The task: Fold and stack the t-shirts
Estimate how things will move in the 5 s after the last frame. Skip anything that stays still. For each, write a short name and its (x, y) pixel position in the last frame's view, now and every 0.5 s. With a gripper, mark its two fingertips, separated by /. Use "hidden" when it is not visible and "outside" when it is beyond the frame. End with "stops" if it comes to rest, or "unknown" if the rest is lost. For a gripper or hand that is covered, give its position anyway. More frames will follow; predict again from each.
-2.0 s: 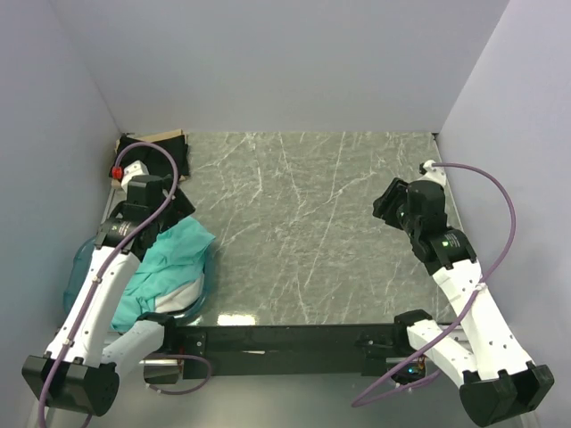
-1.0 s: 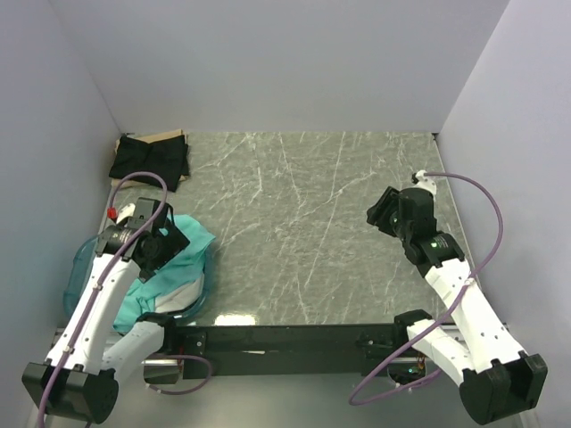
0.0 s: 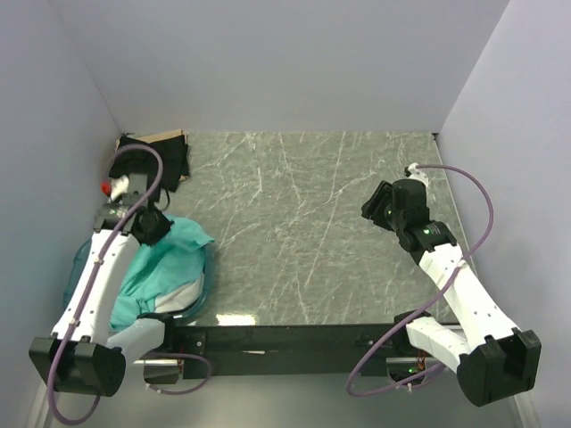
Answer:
teal t-shirt: (159, 267) (198, 192) (296, 149) (306, 216) (306, 218) (306, 218) (306, 218) (306, 217) (311, 217) (319, 219) (326, 220)
robot's left gripper: (163, 234)/(163, 234) (197, 113)/(197, 113) (263, 104)/(265, 104) (229, 225)/(249, 215) (225, 232)/(245, 220) (213, 240)/(235, 228) (211, 241)/(234, 229) (206, 237)/(229, 227) (244, 201)/(266, 195) (306, 199)/(325, 196) (314, 207)/(322, 205)
robot's right gripper: (364, 206)/(379, 213) (363, 198)/(378, 204) (369, 197)/(385, 203) (365, 216)/(379, 222) (316, 243)/(329, 245) (279, 269)/(292, 266) (281, 278)/(294, 274) (289, 270)/(289, 270) (356, 247)/(356, 247) (372, 245)/(372, 245) (372, 247)/(372, 247)

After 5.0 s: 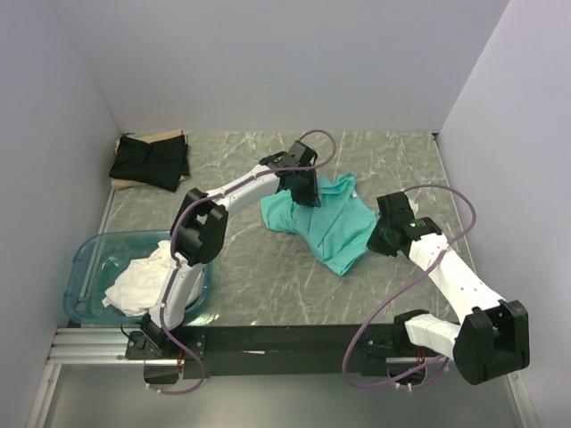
teal t-shirt: (326, 220) (320, 217) (312, 221) (308, 232) (308, 232) (308, 232) (308, 231) (305, 213) (297, 157) (318, 167) (329, 198)
robot's left gripper: (317, 206)/(320, 206) (297, 197)/(297, 197) (226, 261)/(248, 254) (247, 233)/(262, 231) (253, 240)/(267, 242) (251, 247)/(260, 249) (256, 246)/(258, 247) (241, 219)/(241, 219) (197, 112)/(197, 112) (152, 107)/(152, 107) (229, 106)/(229, 106)
robot's right gripper: (372, 247)/(372, 247) (379, 237)/(379, 237) (372, 248)/(372, 248) (368, 246)/(368, 246) (368, 246)/(368, 246) (368, 246)/(368, 246) (368, 247)/(368, 247) (370, 215)/(370, 215) (413, 99)/(413, 99) (511, 117)/(511, 117) (461, 94)/(461, 94)

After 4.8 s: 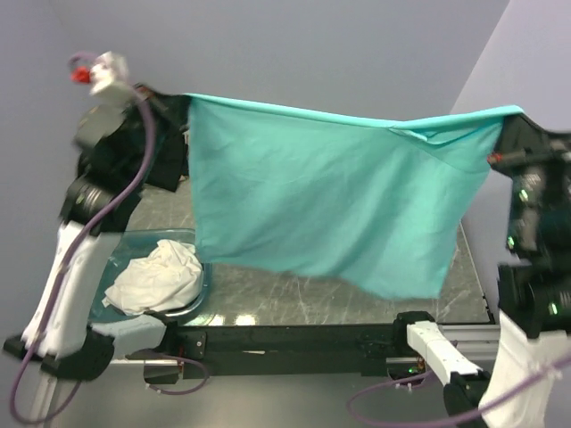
teal t-shirt: (335, 193) (323, 203) (337, 129) (374, 182) (349, 223) (345, 240) (345, 243) (335, 236) (326, 228) (318, 220) (314, 216)
robot's left gripper: (188, 95)/(188, 95) (236, 116)/(236, 116) (207, 105)/(207, 105) (200, 98)/(200, 98) (239, 144)/(254, 140) (239, 169)/(260, 160) (270, 205)/(291, 195) (260, 215)/(279, 204) (253, 188)/(268, 177) (248, 175)/(260, 163) (248, 165)/(260, 154)
robot's right gripper: (510, 102)/(510, 102) (434, 105)/(434, 105) (488, 92)/(488, 92) outside (427, 89)/(438, 95) (391, 150)/(416, 162) (378, 202)/(401, 214) (368, 213)/(389, 225) (353, 201)/(373, 212) (346, 186)/(365, 197) (344, 180)/(362, 191)

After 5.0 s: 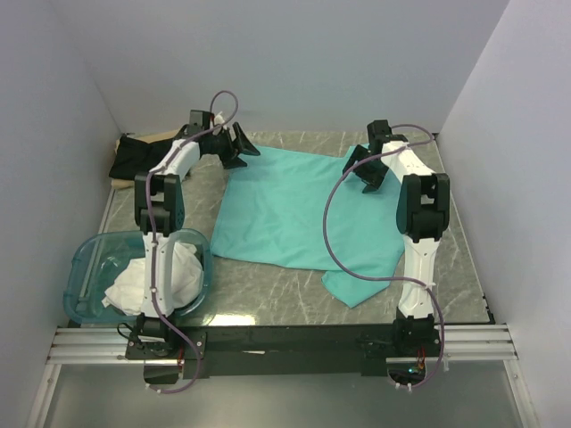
teal t-shirt: (314, 216) (314, 216) (315, 214) (320, 206) (329, 193) stops
robot's left gripper: (248, 165)/(260, 154) (244, 175)/(260, 167) (238, 213)/(256, 205) (245, 200)/(263, 192) (259, 184)/(275, 178) (244, 177)/(263, 172) (220, 218)/(232, 214) (223, 218)/(234, 215) (229, 224)/(237, 222) (232, 226)/(239, 224) (239, 223)/(239, 223)
robot's right gripper: (344, 180)/(362, 191) (350, 187)/(370, 198) (352, 217)/(372, 227) (357, 208)/(377, 218) (367, 193)/(386, 203) (367, 184)/(385, 195) (366, 194)/(386, 205) (355, 213)/(374, 225) (352, 212)/(372, 224) (353, 219)/(373, 230) (361, 248)/(382, 260)

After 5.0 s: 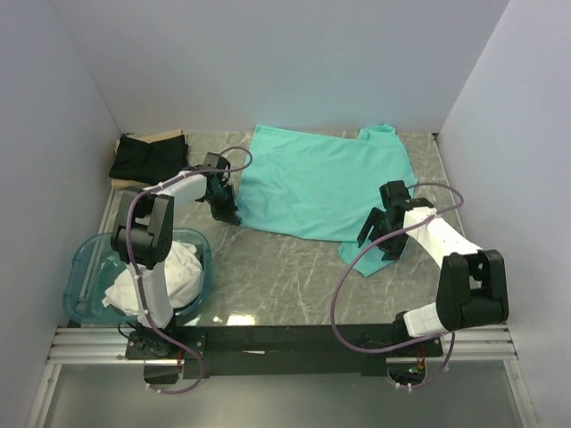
robot's left gripper: (239, 223)/(239, 223) (242, 217)/(242, 217) (240, 215)/(240, 215) (240, 208)/(240, 208) (241, 211)/(241, 211) (241, 210)/(241, 210) (242, 205)/(242, 205) (238, 208)/(238, 208) (228, 214)/(237, 209) (234, 206)/(242, 202) (231, 209)/(238, 204)
robot's right gripper: (360, 246)/(381, 258) (366, 263)/(378, 271) (379, 258)/(379, 258) (365, 216)/(376, 221) (372, 256)/(383, 262) (371, 278)/(382, 285) (372, 283)/(378, 287) (378, 283)/(378, 283) stops

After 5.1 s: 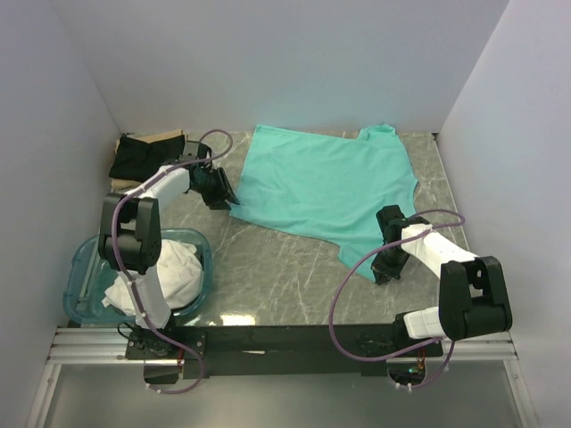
robot's left gripper: (231, 208)/(239, 203) (230, 213)/(238, 208) (222, 215)/(230, 211) (226, 223)/(234, 219) (228, 222)/(235, 219) (234, 218)/(234, 218) (233, 211)/(233, 211) (228, 209)/(228, 209) (224, 233)/(224, 233) (233, 222)/(233, 222) (234, 208)/(234, 208)
robot's right gripper: (379, 282)/(379, 282) (379, 282)/(379, 282) (379, 282)/(379, 282) (379, 282)/(379, 282) (379, 282)/(379, 282) (379, 282)/(379, 282) (381, 265)/(381, 265) (393, 260)/(393, 260) (396, 268)/(396, 268) (392, 239)/(392, 239) (391, 203)/(391, 203)

